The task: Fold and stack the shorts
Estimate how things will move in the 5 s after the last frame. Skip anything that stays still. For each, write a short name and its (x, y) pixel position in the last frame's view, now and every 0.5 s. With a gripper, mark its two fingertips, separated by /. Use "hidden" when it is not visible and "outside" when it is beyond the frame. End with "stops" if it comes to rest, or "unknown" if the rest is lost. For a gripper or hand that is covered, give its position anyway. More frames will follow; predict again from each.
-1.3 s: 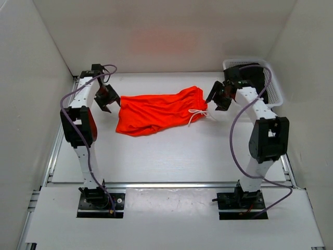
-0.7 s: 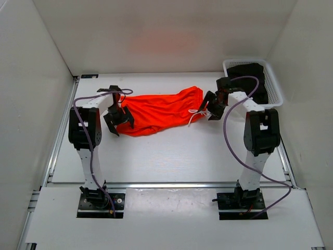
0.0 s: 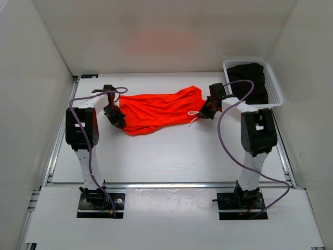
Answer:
orange shorts with white drawstring: (159, 112) (161, 125) (161, 129) (162, 132) (163, 140) (164, 139) (169, 138) (164, 138) (155, 140) (152, 142) (152, 142)
robot's left gripper: (125, 129)/(125, 129) (125, 143)/(125, 143) (124, 142)/(124, 142) (123, 151)/(123, 150) (117, 144)/(130, 137) (111, 140)/(124, 133) (115, 145)/(119, 142) (130, 148)/(130, 148) (131, 148)/(131, 148) (119, 130)/(132, 124) (139, 130)/(154, 129)
robot's right gripper: (199, 116)/(199, 116) (202, 132)/(209, 137) (198, 128)/(206, 135) (208, 138)/(208, 139) (211, 142)/(223, 153) (207, 144)/(214, 155) (220, 135)/(221, 135) (191, 113)/(192, 114) (144, 132)/(149, 129) (185, 122)/(198, 123) (188, 140)/(201, 143)

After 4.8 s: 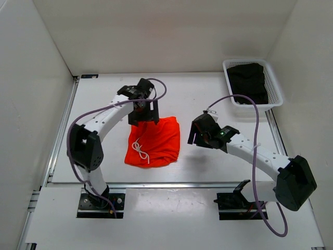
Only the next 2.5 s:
orange shorts with white drawstring: (152, 142) (151, 141) (141, 136) (141, 136) (158, 136) (172, 134)
robot's left gripper: (138, 125)/(155, 124) (140, 126)/(141, 126) (114, 130)/(129, 125) (112, 131)/(124, 126) (133, 129)/(145, 126) (130, 111)/(146, 107)
robot's right gripper: (189, 140)/(202, 143) (189, 139)/(201, 142) (171, 136)/(185, 137) (162, 138)/(163, 138) (184, 136)/(184, 136) (199, 120)/(217, 125)

